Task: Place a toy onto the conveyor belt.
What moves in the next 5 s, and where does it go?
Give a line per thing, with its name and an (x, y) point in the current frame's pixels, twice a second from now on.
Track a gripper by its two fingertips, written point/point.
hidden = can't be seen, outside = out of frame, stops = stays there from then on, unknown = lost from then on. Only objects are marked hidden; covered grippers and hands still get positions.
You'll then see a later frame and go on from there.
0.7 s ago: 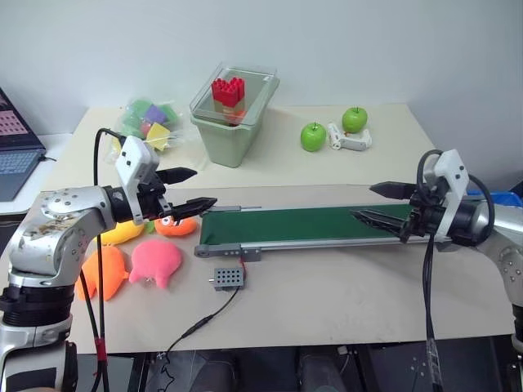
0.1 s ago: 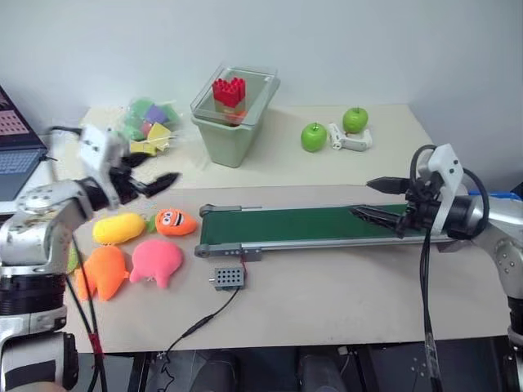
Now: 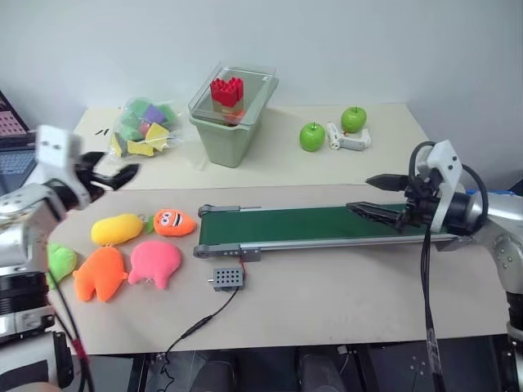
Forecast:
green plush toy: (50, 265) (50, 265) (50, 265) (50, 265) (52, 262) (58, 258) (61, 252) (103, 173) (150, 172) (196, 194) (243, 216)
left gripper: (106, 154)/(140, 166) (56, 212)/(63, 248) (16, 255)/(14, 295) (14, 267)/(23, 292) (38, 260)/(48, 286) (50, 246)/(57, 271) (61, 248)/(63, 258) (107, 174)/(106, 183) (153, 173)/(151, 180) (196, 192)/(194, 198) (239, 211)/(237, 216)
right gripper: (365, 180)/(346, 205) (346, 172)/(333, 200) (332, 166)/(323, 198) (331, 159)/(323, 192) (339, 149)/(330, 183) (345, 145)/(335, 179) (347, 139)/(336, 175) (353, 153)/(342, 185) (355, 158)/(344, 189) (358, 160)/(345, 190) (360, 162)/(346, 192)

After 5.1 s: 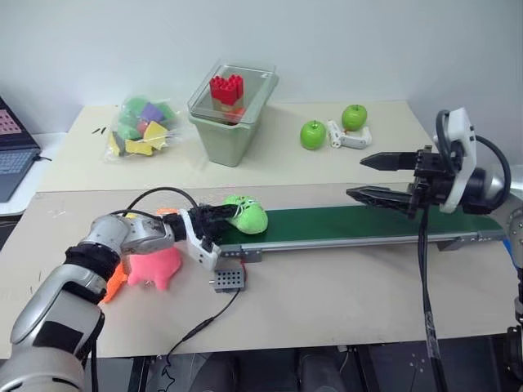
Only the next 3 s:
green plush toy: (244, 215) (272, 215) (300, 215) (343, 212) (391, 209) (432, 207) (473, 205)
left gripper: (240, 207)/(235, 217) (211, 195)/(219, 214) (181, 183)/(202, 210) (193, 180)/(212, 211) (207, 171)/(226, 204) (207, 166)/(226, 199) (208, 162)/(226, 194)
right gripper: (360, 162)/(346, 192) (361, 165)/(348, 195) (363, 168)/(349, 199) (370, 180)/(355, 210) (371, 184)/(354, 215) (373, 184)/(356, 215) (375, 185)/(358, 215)

